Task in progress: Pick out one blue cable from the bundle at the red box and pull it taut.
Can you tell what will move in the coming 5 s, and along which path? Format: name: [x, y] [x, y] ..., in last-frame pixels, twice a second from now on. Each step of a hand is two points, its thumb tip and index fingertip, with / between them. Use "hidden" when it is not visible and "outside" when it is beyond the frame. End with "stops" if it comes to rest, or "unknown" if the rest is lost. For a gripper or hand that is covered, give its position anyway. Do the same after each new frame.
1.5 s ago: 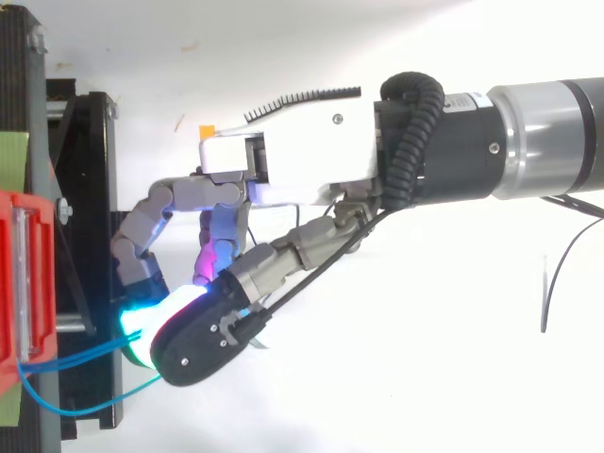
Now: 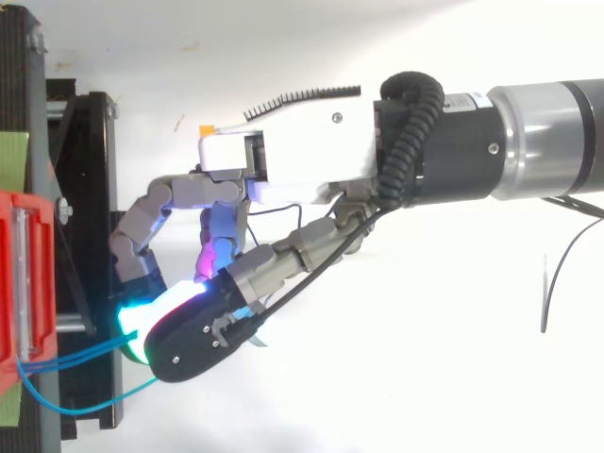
blue cable: [172, 319] [170, 337] [168, 355] [171, 367] [172, 372] [171, 373] [170, 373] [164, 374] [157, 375] [152, 374] [148, 373]
blue cable: [156, 378] [156, 378] [157, 377] [154, 378] [150, 381] [137, 376] [121, 369] [123, 365] stops
robot hand: [154, 368]/[142, 359] [169, 381]/[147, 360] [184, 394]/[152, 361] [197, 402]/[154, 365] [206, 405]/[153, 369] [206, 403]/[147, 371] [204, 400]/[139, 373] [192, 397]/[135, 374] [168, 382]/[135, 373] [146, 360]/[137, 371] [143, 359]/[141, 368]

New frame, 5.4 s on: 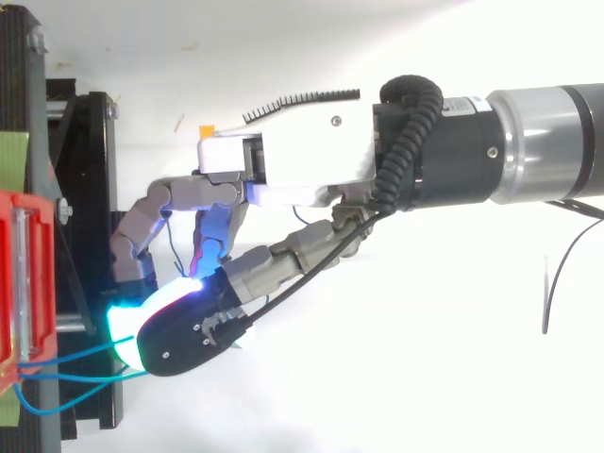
blue cable: [183, 321] [184, 324] [184, 323] [185, 323] [187, 324] [194, 319] [211, 306] [225, 294] stops
blue cable: [147, 373] [147, 373] [148, 373] [149, 373] [149, 373] [155, 364] [168, 342] [179, 326] stops
robot hand: [143, 360]/[141, 368] [147, 364]/[141, 368] [153, 371]/[141, 368] [158, 377]/[141, 368] [161, 380]/[142, 368] [177, 372]/[157, 360] [217, 352]/[195, 337] [250, 332]/[227, 317] [254, 325]/[229, 314] stops

